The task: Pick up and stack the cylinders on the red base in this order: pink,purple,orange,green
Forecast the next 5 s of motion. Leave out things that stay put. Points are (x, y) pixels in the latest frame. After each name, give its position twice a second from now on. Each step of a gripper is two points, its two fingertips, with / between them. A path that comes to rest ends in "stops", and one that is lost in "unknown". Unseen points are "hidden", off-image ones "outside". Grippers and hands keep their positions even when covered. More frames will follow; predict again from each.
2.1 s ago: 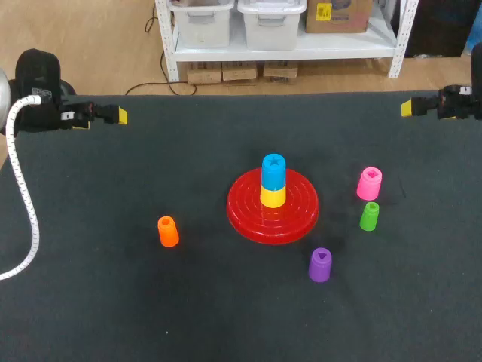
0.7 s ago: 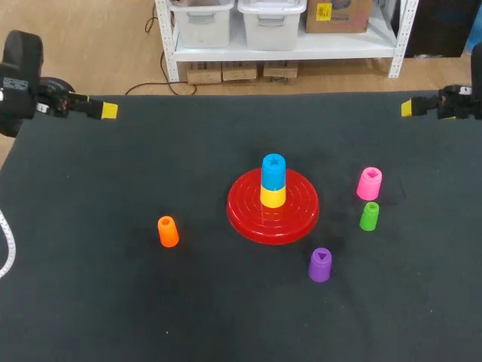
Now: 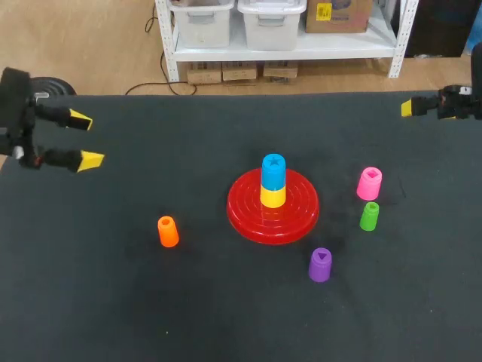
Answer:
robot's left gripper: (89, 125)/(100, 158) (83, 126)/(78, 166) (95, 143)/(84, 182) (107, 156)/(100, 194) stops
robot's right gripper: (405, 111)/(439, 114) (405, 112)/(439, 114) (405, 111)/(439, 114) (405, 111)/(439, 114) (405, 112)/(439, 114) (398, 115)/(432, 113) (369, 137)/(407, 126) (362, 167)/(403, 153) (358, 186)/(399, 171) (356, 189)/(395, 175) (354, 189)/(392, 176)

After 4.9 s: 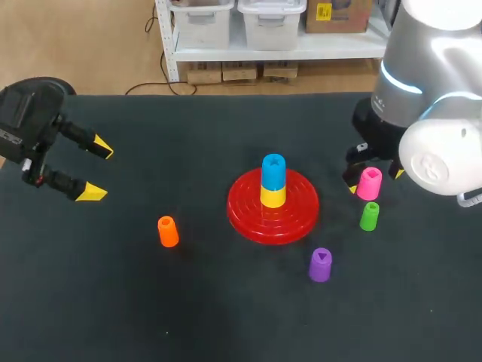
pink cylinder: (369, 184) (368, 184) (367, 176) (348, 150) (327, 130) (295, 137) (286, 140) (276, 147) (274, 150) stops
robot's right gripper: (354, 189)/(392, 175) (361, 186)/(377, 181) (360, 178)/(376, 172) (349, 143)/(364, 135) (322, 133)/(334, 122) (291, 141)/(302, 129) (281, 142)/(292, 130) (273, 152)/(283, 140) (270, 155)/(280, 143) stops

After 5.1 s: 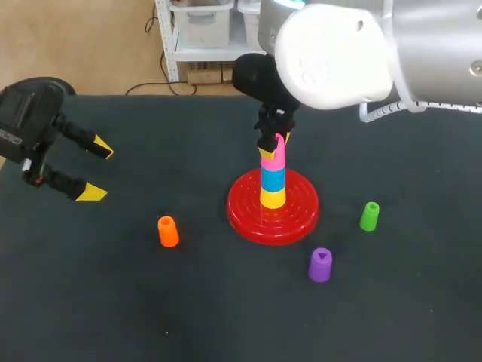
robot's right gripper: (269, 157)/(279, 145) (273, 157)/(283, 145) (274, 160)/(285, 148) (272, 162)/(283, 150) (267, 151)/(295, 124) (302, 165)/(337, 135) (315, 209)/(351, 179) (310, 231)/(340, 198) (316, 230)/(347, 197) (318, 234)/(350, 201) (312, 258)/(342, 224)

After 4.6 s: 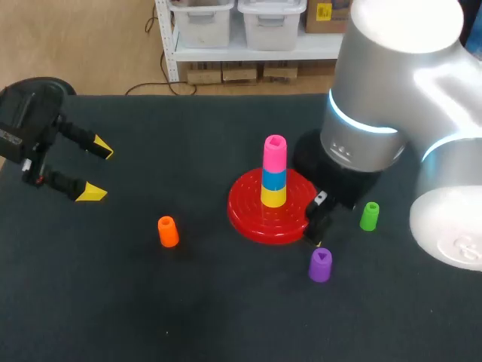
purple cylinder: (320, 265) (320, 265) (320, 265) (320, 265) (320, 265) (320, 265) (320, 265) (320, 263) (318, 252) (310, 202) (291, 141)
robot's right gripper: (316, 239)/(347, 206) (312, 265)/(341, 230) (308, 276)/(335, 244) (301, 273)/(329, 242) (304, 274)/(334, 243) (307, 277)/(338, 246) (310, 273)/(333, 250) (314, 266)/(326, 254) (312, 256)/(324, 245) (306, 205)/(317, 192) (282, 140)/(294, 126)

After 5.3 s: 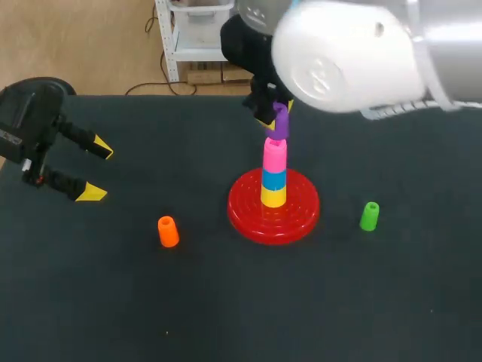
purple cylinder: (277, 121) (278, 124) (280, 130) (276, 132) (275, 133) (276, 134) (276, 135) (277, 134) (276, 134) hidden hidden
robot's right gripper: (271, 125)/(283, 112) (272, 128)/(284, 116) (274, 134)/(285, 122) (271, 137)/(282, 125) (270, 137)/(280, 125) (271, 138)/(281, 126) (272, 139)/(283, 128) (265, 146)/(286, 122) (261, 150)/(292, 115) (227, 177)/(247, 130) (212, 215)/(226, 170)

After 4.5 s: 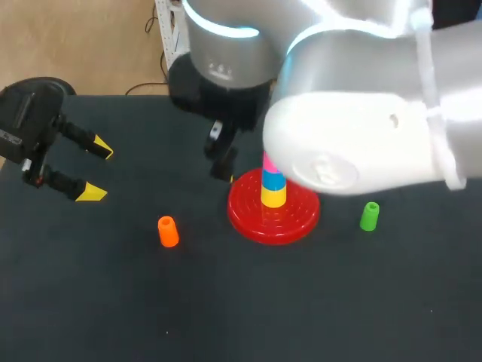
robot's right gripper: (227, 177)/(247, 130) (212, 215)/(226, 170) (199, 233)/(210, 190) (196, 233)/(208, 190) (187, 237)/(197, 196) (175, 235)/(184, 197) (165, 236)/(173, 198) (161, 239)/(169, 201) (161, 240)/(168, 203) (162, 243)/(169, 206) (163, 245)/(170, 208)

